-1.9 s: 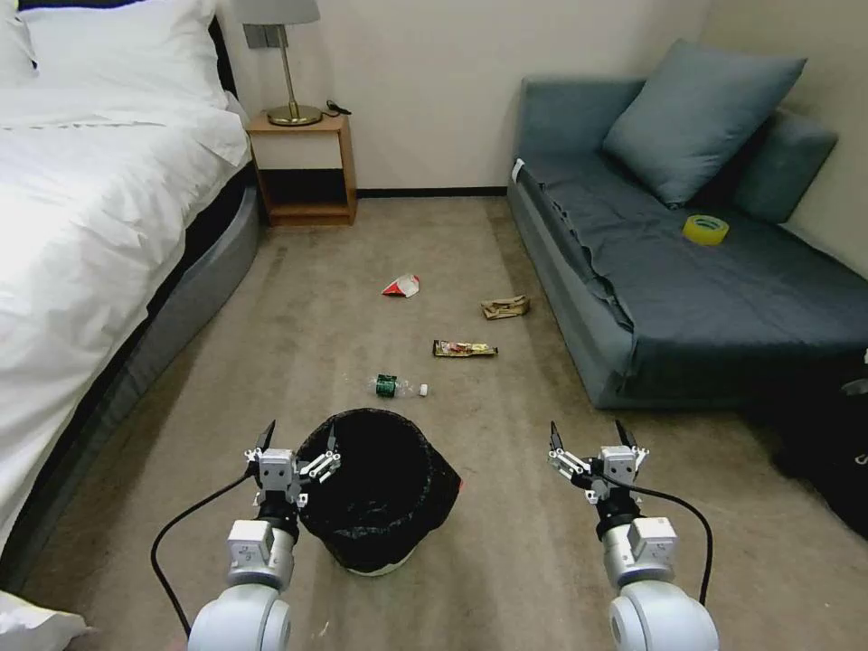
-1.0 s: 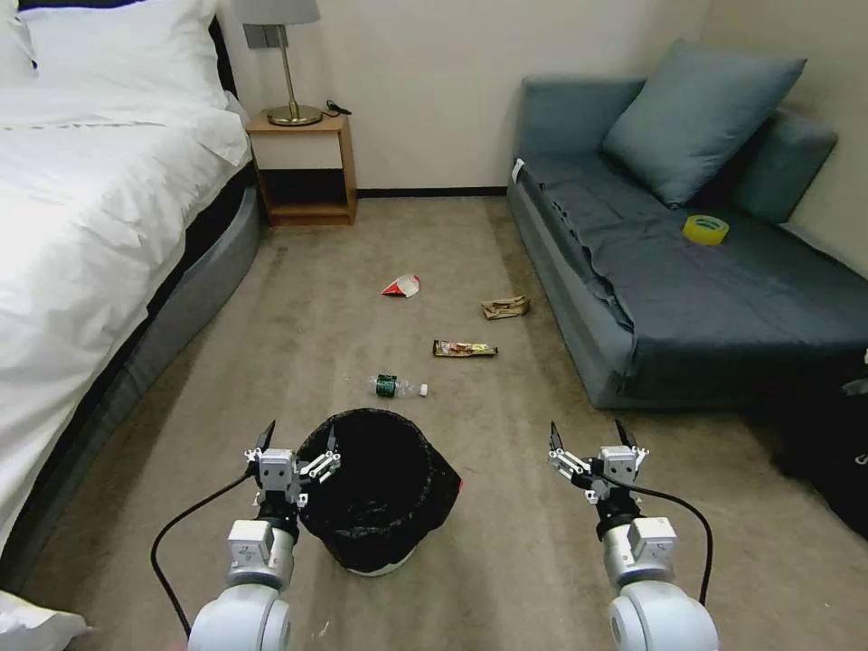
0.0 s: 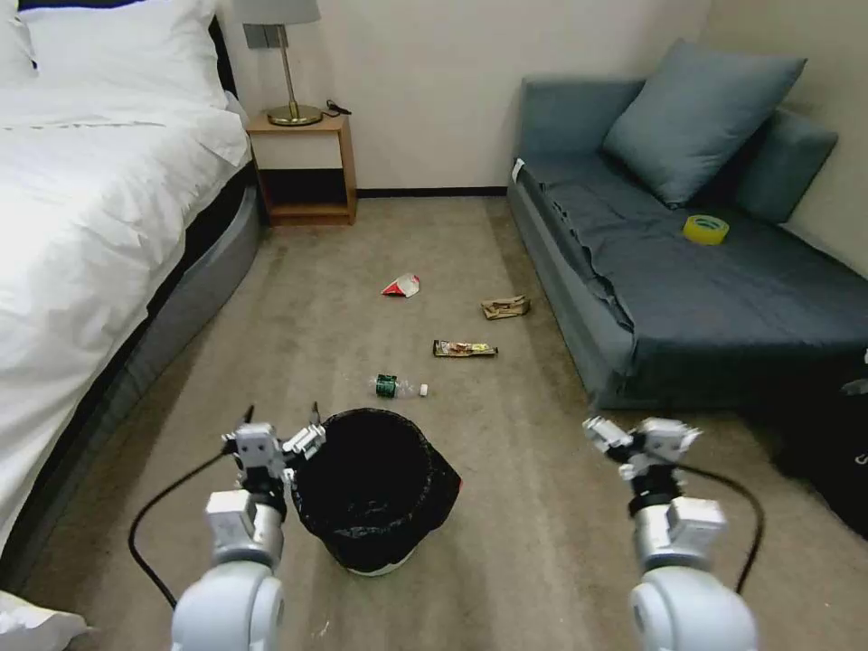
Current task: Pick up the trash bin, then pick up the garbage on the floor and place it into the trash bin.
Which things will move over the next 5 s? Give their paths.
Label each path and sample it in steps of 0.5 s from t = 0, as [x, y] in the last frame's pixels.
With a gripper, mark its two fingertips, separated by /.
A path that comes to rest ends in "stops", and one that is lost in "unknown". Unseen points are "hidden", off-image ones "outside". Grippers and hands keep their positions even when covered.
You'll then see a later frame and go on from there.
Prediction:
trash bin with black liner: [374, 491] [374, 491] [374, 491] [374, 491] [374, 491] [377, 491] [364, 471] [322, 458] [305, 461] [295, 455] [282, 450]
clear plastic bottle with green label: [397, 387] [397, 387] [397, 387] [397, 387] [397, 387] [397, 387] [397, 387] [397, 387] [397, 390] [395, 413] [391, 453]
gold foil snack wrapper: [465, 349] [465, 349] [465, 349] [465, 349] [465, 349] [465, 349] [465, 349] [465, 349] [465, 352] [467, 370] [469, 401]
crumpled brown paper bag: [506, 308] [506, 308] [506, 308] [506, 308] [506, 308] [506, 308] [506, 308] [506, 308] [506, 310] [509, 325] [513, 349]
robot's left gripper: [249, 412]/[314, 405] [230, 437]/[295, 427] [244, 472]/[305, 458] [271, 484]/[325, 470] [286, 488]/[327, 476] [305, 488]/[315, 485] [299, 470]/[301, 470] [238, 453]/[240, 452] [225, 456]/[227, 456] [216, 453]/[218, 452] [204, 449]/[206, 448]
robot's right gripper: [678, 399]/[604, 392] [717, 384]/[636, 371] [713, 377]/[633, 364] [709, 373]/[630, 361] [715, 374]/[635, 361] [716, 374]/[636, 361] [722, 373]/[643, 356] [713, 366]/[636, 350] [686, 367]/[611, 356] stops

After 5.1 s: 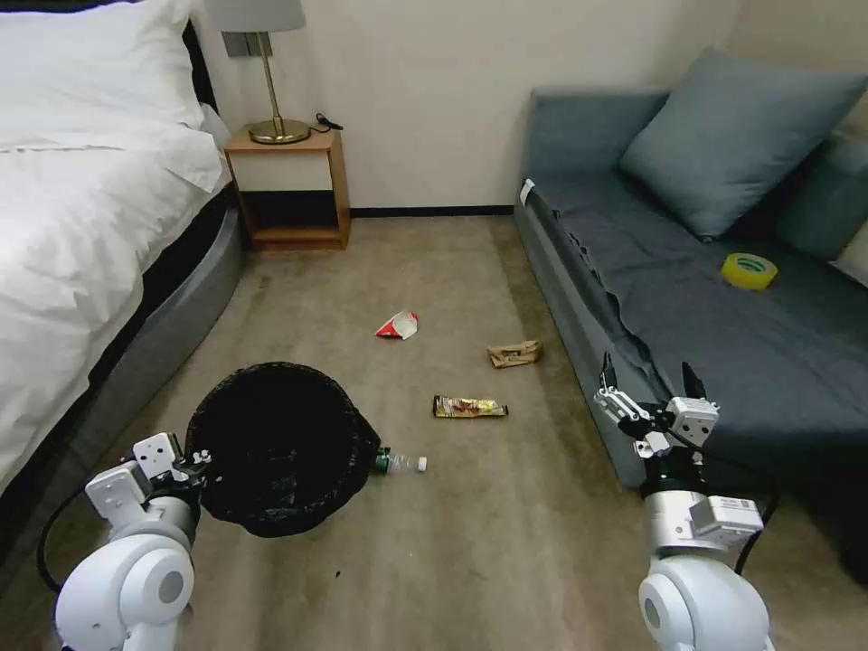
trash bin with black liner: [279, 449] [277, 448] [274, 447] [268, 449] [255, 457] [244, 465] [228, 469] [228, 469] [228, 470] [237, 467] [264, 469]
clear plastic bottle with green label: [391, 461] [387, 487] [384, 513] [382, 529] [382, 529] [382, 529] [382, 529] [382, 529] [392, 520] [412, 456] [353, 370]
gold foil snack wrapper: [469, 407] [471, 427] [473, 448] [475, 460] stops
crumpled brown paper bag: [514, 354] [518, 370] [521, 385] [523, 395] stops
robot's left gripper: [201, 448]/[203, 447] [199, 449]/[201, 448] [198, 449]/[200, 448] [186, 452]/[188, 451] [175, 462]/[177, 461] [160, 470]/[162, 469] [141, 478]/[143, 476] [141, 478]/[143, 476] [141, 480]/[143, 479] [146, 474]/[148, 473] [186, 474]/[188, 473]
robot's right gripper: [683, 368]/[608, 360] [677, 368]/[603, 360] [663, 356]/[590, 354] [507, 377]/[457, 395] [442, 459]/[405, 493] [423, 496]/[397, 542] [389, 499]/[369, 547] [400, 510]/[384, 552] [395, 520]/[388, 539] [437, 466]/[431, 477] [358, 375]/[347, 387]

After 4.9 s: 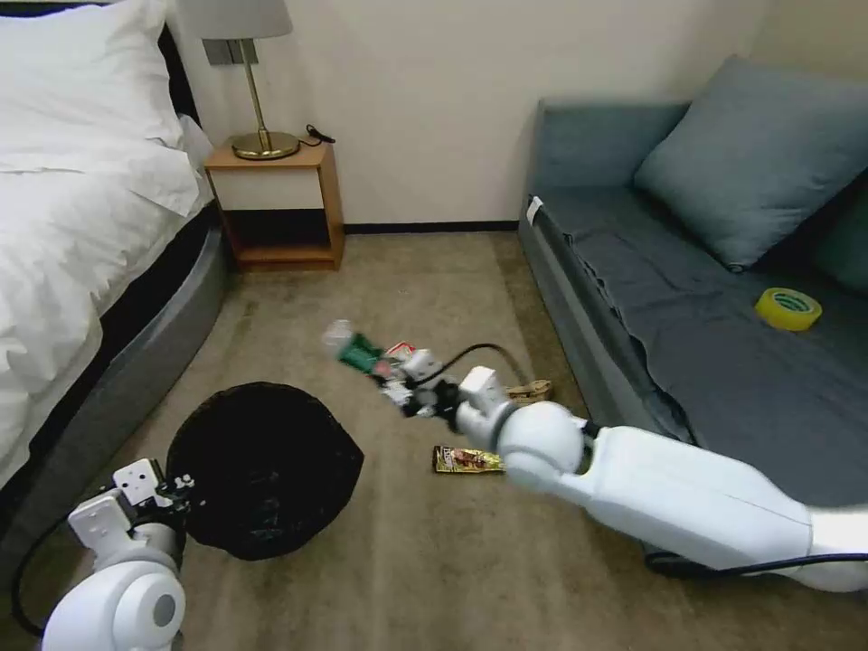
trash bin with black liner: [263, 469] [270, 469] [279, 469] [281, 469] [278, 468] [273, 468] [273, 465] [274, 465] [275, 469] [274, 473] [270, 478]
clear plastic bottle with green label: [369, 359] [291, 412] [266, 444] [271, 496] [269, 494] [266, 492] [266, 490] [267, 490] [267, 493] [266, 497] [261, 503]
gold foil snack wrapper: [475, 460] [475, 460] [475, 460] [475, 460] [475, 460] [475, 460] [476, 469] [479, 506] stops
crumpled brown paper bag: [523, 395] [523, 395] [523, 395] [523, 395] [523, 395] [523, 395] [525, 401] [530, 429] stops
robot's left gripper: [183, 474]/[184, 473] [194, 473]/[196, 472] [201, 471]/[203, 470] [201, 471]/[203, 470] [199, 470]/[201, 469] [191, 470]/[193, 469] [192, 468]/[194, 467] [194, 470]/[196, 469] [194, 473]/[196, 472] [194, 477]/[196, 476] [190, 483]/[192, 482]
robot's right gripper: [382, 364]/[372, 375] [286, 439]/[274, 453] [299, 434]/[269, 468] [350, 343]/[297, 382] [589, 252]/[515, 265] [652, 363]/[571, 358] [637, 377]/[559, 374] [626, 369]/[550, 369] [600, 355]/[530, 369] [540, 395]/[514, 440] [513, 458]/[506, 504]

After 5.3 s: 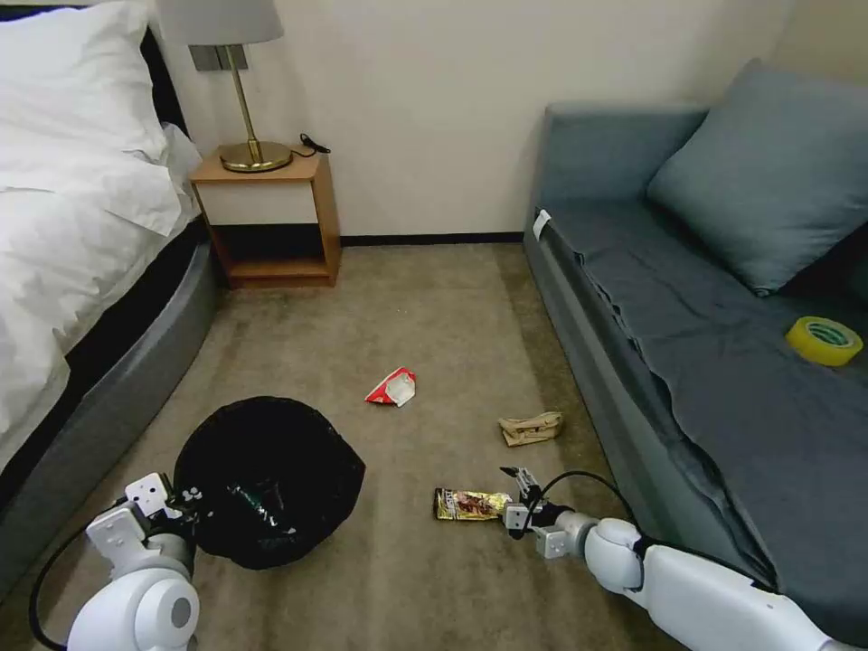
trash bin with black liner: [267, 481] [266, 483] [264, 484] [264, 484] [264, 483] [264, 483] [269, 483] [290, 481] [303, 478] [301, 476] [287, 472]
clear plastic bottle with green label: [259, 507] [258, 509] [256, 510] [256, 509] [256, 509] [256, 509] [261, 508] [282, 505] [297, 503] [294, 501] [279, 497]
gold foil snack wrapper: [479, 506] [479, 506] [479, 506] [477, 504] [476, 502] [475, 500] [469, 451] [395, 368] [296, 422] [296, 464] [285, 476]
robot's left gripper: [189, 488]/[191, 487] [187, 488]/[189, 487] [186, 490]/[188, 489] [186, 488]/[188, 487] [185, 488]/[187, 487] [185, 490]/[187, 488] [188, 490]/[190, 489] [216, 484]/[218, 483] [233, 480]/[234, 479] [229, 480]/[231, 479] [215, 474]/[217, 473]
robot's right gripper: [505, 470]/[502, 516] [508, 480]/[506, 526] [509, 475]/[507, 519] [507, 470]/[504, 513] [501, 482]/[500, 506] [498, 497]/[498, 500] [497, 459]/[497, 460] [428, 380]/[428, 380] [319, 463]/[319, 464] [328, 452]/[317, 469] [432, 321]/[383, 353]

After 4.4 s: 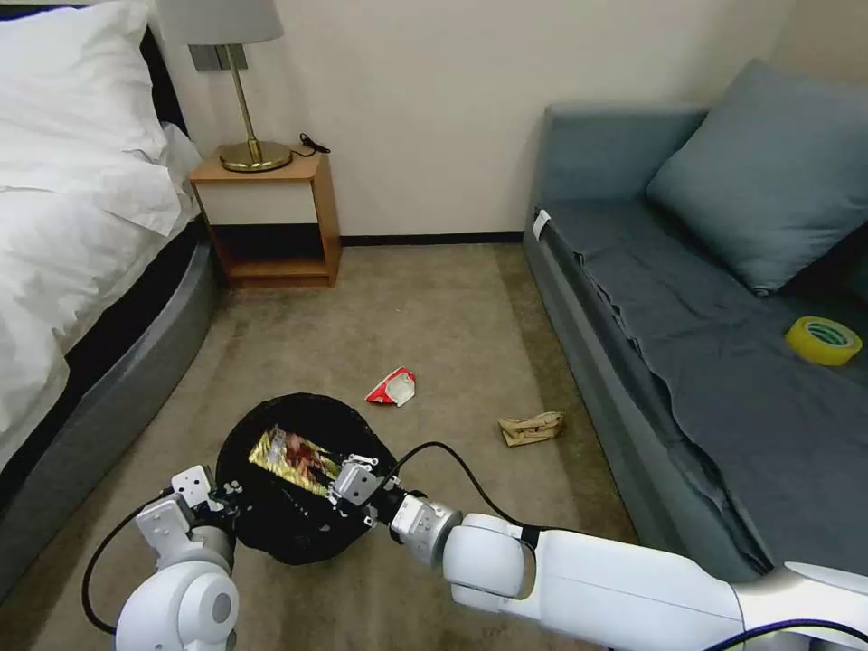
trash bin with black liner: [304, 477] [289, 473] [276, 469] [269, 467] [262, 468] [259, 471] [254, 469] [257, 475] [260, 482] stops
clear plastic bottle with green label: [297, 502] [282, 498] [268, 494] [260, 493] [255, 494] [252, 495] [248, 494] [251, 500] [253, 506] stops
gold foil snack wrapper: [298, 461] [287, 473] [277, 482] [270, 480] [265, 482] [262, 484] [258, 483] [260, 489] [263, 495] stops
crumpled brown paper bag: [530, 429] [530, 429] [530, 429] [531, 434] [535, 458] [538, 476] [544, 490] [551, 489] [557, 488] stops
robot's left gripper: [230, 480]/[232, 479] [221, 475]/[223, 474] [195, 474]/[197, 473] [189, 472]/[191, 471] [182, 475]/[184, 474] [180, 476]/[181, 475] [174, 478]/[176, 477] [179, 485]/[181, 484] [182, 492]/[184, 491] stops
robot's right gripper: [325, 456]/[316, 469] [399, 348]/[358, 381] [616, 332]/[538, 342] [597, 372]/[522, 376] [584, 368]/[512, 375] [567, 369]/[500, 380] [547, 360]/[489, 382] [529, 414]/[516, 458] [550, 439]/[554, 483] [558, 441]/[564, 484] [554, 464]/[559, 493]

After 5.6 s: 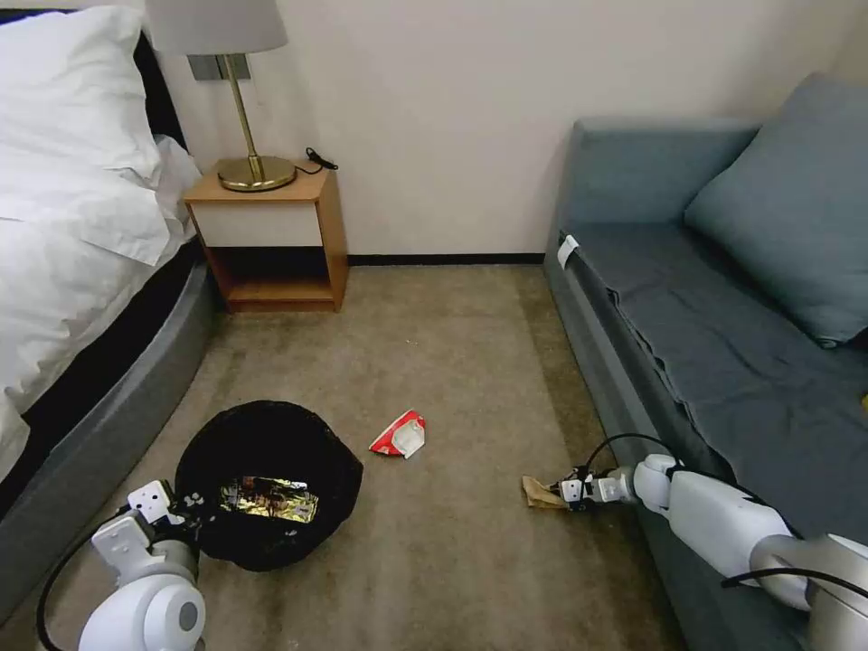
trash bin with black liner: [267, 484] [270, 485] [272, 485] [281, 485] [292, 484] [306, 486] [305, 483] [304, 481] [299, 479] [282, 478] [271, 477]
clear plastic bottle with green label: [259, 509] [261, 509] [264, 510] [272, 509] [282, 509] [297, 511] [296, 508] [295, 505] [291, 503] [274, 502] [264, 502]
gold foil snack wrapper: [269, 498] [271, 498] [273, 499] [282, 499] [292, 499] [306, 500] [301, 499] [295, 498] [287, 496] [271, 495] [262, 495]
crumpled brown paper bag: [559, 492] [549, 481] [539, 469] [523, 451] [505, 431] [449, 410] [400, 442] [350, 475] [307, 500] [292, 498] [282, 496]
robot's left gripper: [190, 493]/[192, 492] [193, 494]/[195, 493] [197, 495]/[198, 493] [201, 492]/[203, 491] [217, 491]/[218, 490] [233, 490]/[235, 489] [230, 486]/[232, 485] [229, 485]/[231, 484] [221, 484]/[223, 483] [193, 484]/[195, 483] [193, 479]/[195, 478]
robot's right gripper: [558, 487]/[559, 492] [550, 480]/[550, 480] [542, 463]/[542, 463] [533, 447]/[533, 448] [515, 424]/[515, 424] [454, 398]/[454, 398] [345, 397]/[345, 397] [311, 434]/[311, 434] [327, 368]/[314, 405] [550, 273]/[489, 310] [621, 366]/[542, 380]

